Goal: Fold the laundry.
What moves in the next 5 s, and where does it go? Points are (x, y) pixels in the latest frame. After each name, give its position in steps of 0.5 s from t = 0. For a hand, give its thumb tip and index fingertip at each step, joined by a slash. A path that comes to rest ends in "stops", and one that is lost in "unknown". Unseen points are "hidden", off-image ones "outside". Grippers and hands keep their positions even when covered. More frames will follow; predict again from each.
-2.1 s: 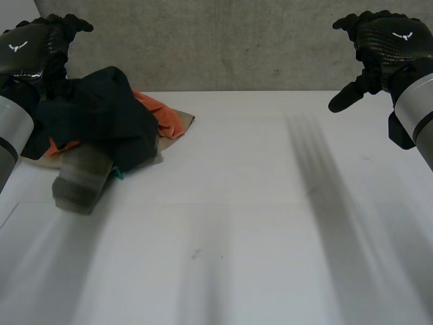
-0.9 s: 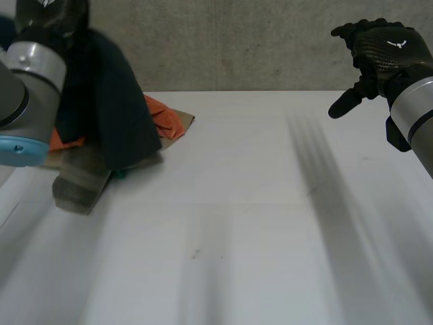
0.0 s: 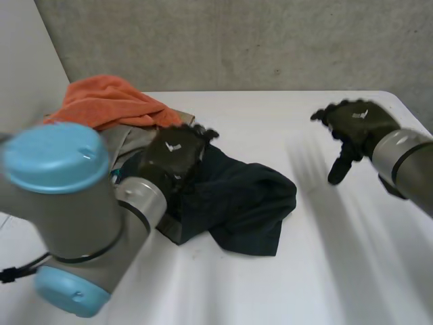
dark shorts: (216, 198) (189, 139) (264, 207) (261, 216) (260, 218) (253, 198) (253, 147) (265, 118) (271, 185) (255, 197) (252, 200)
left robot hand: (195, 181)/(216, 134) (161, 64)/(166, 34) (353, 188)/(380, 137) (242, 223)/(258, 178) (215, 298)/(233, 254) (215, 222)/(232, 186) (213, 202)/(229, 162) outside (164, 65)/(170, 21) (151, 100)/(159, 33) (179, 279)/(200, 221)
right robot hand: (332, 181)/(313, 118) (329, 198)/(311, 136) (379, 164)/(374, 101) (387, 201)/(348, 147) (359, 227)/(332, 194) (379, 231)/(343, 188) (370, 246)/(340, 207) outside (370, 91)/(349, 57) (346, 132)/(321, 77) (364, 241)/(328, 199)

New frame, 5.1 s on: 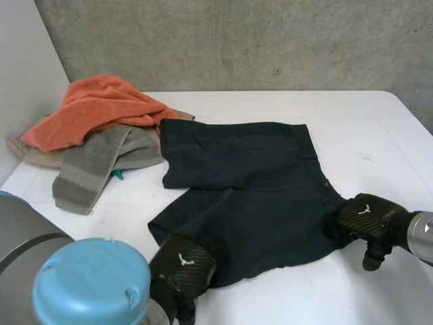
dark shorts: (252, 200) (248, 192) (244, 184) (256, 210) (259, 199) (253, 192) (255, 192) (278, 197) (250, 209) (243, 212) (245, 214)
left robot hand: (187, 322)/(211, 267) (186, 284)/(204, 240) (186, 247)/(196, 213) (176, 259)/(194, 218) (178, 179)/(189, 151) (181, 133)/(190, 93) (182, 155)/(199, 104) (178, 166)/(198, 102) (170, 170)/(189, 100) (185, 205)/(198, 144) (206, 247)/(212, 200)
right robot hand: (369, 267)/(332, 229) (357, 244)/(324, 213) (344, 222)/(317, 196) (386, 216)/(365, 197) (352, 171)/(335, 153) (334, 159)/(314, 113) (353, 200)/(339, 167) (391, 175)/(378, 150) (256, 221)/(215, 188) (249, 231)/(216, 189) (286, 225)/(269, 177)

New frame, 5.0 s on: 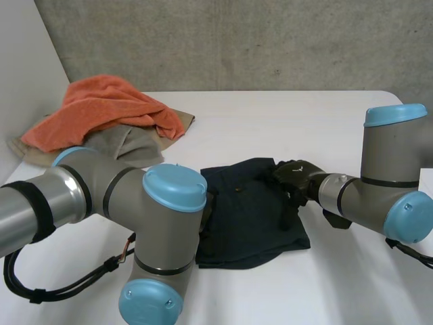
dark shorts: (245, 214) (244, 214) (238, 213) (304, 161) (385, 131) (386, 137) stops
orange towel: (103, 112) (103, 112) (103, 112) (103, 112) (103, 112) (103, 112) (103, 112) (184, 111) (264, 177) (277, 211) (276, 211)
gray towel: (100, 150) (100, 150) (100, 150) (100, 150) (100, 150) (100, 150) (100, 150) (100, 150) (100, 150) (100, 150) (80, 142)
teal cloth: hidden hidden hidden hidden hidden hidden (116, 171) hidden hidden hidden (107, 165)
left robot hand: (206, 247)/(212, 200) (218, 173)/(245, 108) (244, 175)/(296, 106) (250, 176)/(300, 99) (262, 176)/(316, 92) (231, 165)/(277, 85) (80, 121)/(90, 66) (171, 84)/(177, 35) (249, 136)/(263, 76) (184, 162)/(199, 108) (104, 146)/(113, 111)
right robot hand: (286, 225)/(269, 177) (313, 209)/(298, 149) (283, 232)/(269, 190) (343, 172)/(329, 133) (423, 141)/(416, 112) outside (334, 203)/(299, 145) (349, 176)/(323, 114) (350, 173)/(330, 110) (323, 202)/(296, 143) (308, 223)/(276, 166)

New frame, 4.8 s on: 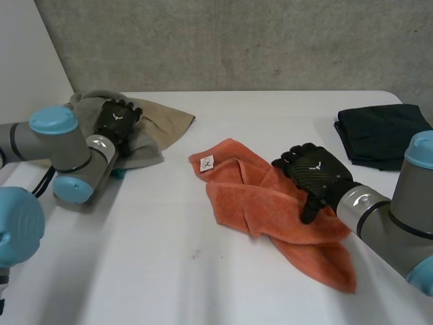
orange towel: (276, 211) (276, 211) (276, 211) (276, 211) (265, 198) (251, 182) (239, 162) (247, 148) (299, 106) (289, 51) (260, 138)
gray towel: (100, 150) (51, 129) (62, 142) stops
tan garment: (108, 133) (98, 125) (101, 131) stops
teal cloth: (116, 171) (92, 156) (86, 172) hidden hidden hidden hidden (86, 172) hidden (86, 172) (86, 172)
left robot hand: (127, 153)/(139, 111) (71, 135)/(73, 112) (96, 133)/(106, 84) (200, 197)/(218, 158) (210, 184)/(228, 150) (197, 151)/(212, 123) (179, 111)/(190, 84) (158, 94)/(166, 66) (129, 97)/(136, 73) (109, 50)/(113, 26) (115, 119)/(124, 92)
right robot hand: (306, 219)/(274, 163) (311, 227)/(280, 171) (325, 209)/(295, 148) (349, 240)/(315, 184) (342, 233)/(310, 177) (328, 218)/(298, 158) (331, 191)/(308, 145) (349, 153)/(335, 129) (363, 81)/(353, 59) (348, 58)/(347, 39) (340, 164)/(334, 136)

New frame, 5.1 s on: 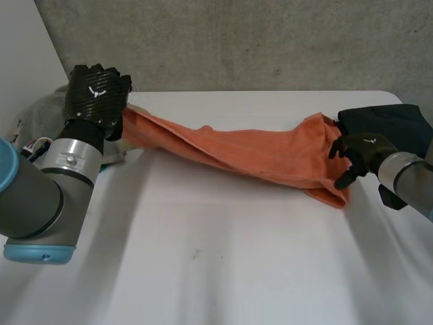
orange towel: (254, 155) (254, 153) (247, 144) (246, 113) (241, 82) (238, 118) (237, 150) (238, 157) (237, 174) (237, 192) (233, 120)
left robot hand: (116, 133)/(127, 105) (120, 117)/(129, 85) (116, 105)/(124, 73) (73, 85)/(82, 58) (82, 38)/(86, 17) (87, 118)/(93, 93) (87, 133)/(94, 107) (88, 134)/(97, 109) (92, 153)/(103, 130) (95, 172)/(110, 151) (80, 114)/(90, 91)
right robot hand: (338, 186)/(332, 155) (346, 211)/(338, 179) (336, 188)/(332, 171) (413, 71)/(403, 57) (392, 28)/(385, 20) (352, 130)/(343, 111) (351, 180)/(342, 159) (350, 200)/(335, 172) (359, 191)/(343, 167) (367, 182)/(350, 163) (382, 103)/(372, 82)

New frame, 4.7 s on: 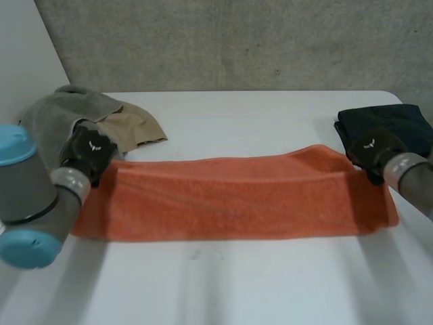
orange towel: (237, 198) (231, 68) (232, 89) (235, 148) (236, 182) (232, 179) (230, 177) (250, 184) (260, 190) (241, 192) (240, 196)
left robot hand: (97, 179)/(112, 159) (70, 71)/(75, 46) (79, 87)/(84, 64) (98, 134)/(105, 114) (112, 163)/(121, 137) (117, 164)/(131, 119) (121, 167)/(137, 107) (116, 168)/(131, 104) (113, 170)/(128, 103) (122, 175)/(139, 108) (149, 175)/(170, 107)
right robot hand: (371, 178)/(353, 161) (390, 52)/(385, 30) (379, 66)/(373, 44) (360, 114)/(350, 95) (352, 151)/(337, 131) (359, 173)/(341, 145) (362, 188)/(346, 163) (318, 162)/(296, 133) (272, 152)/(242, 116) (247, 195)/(211, 150) (298, 176)/(280, 146)

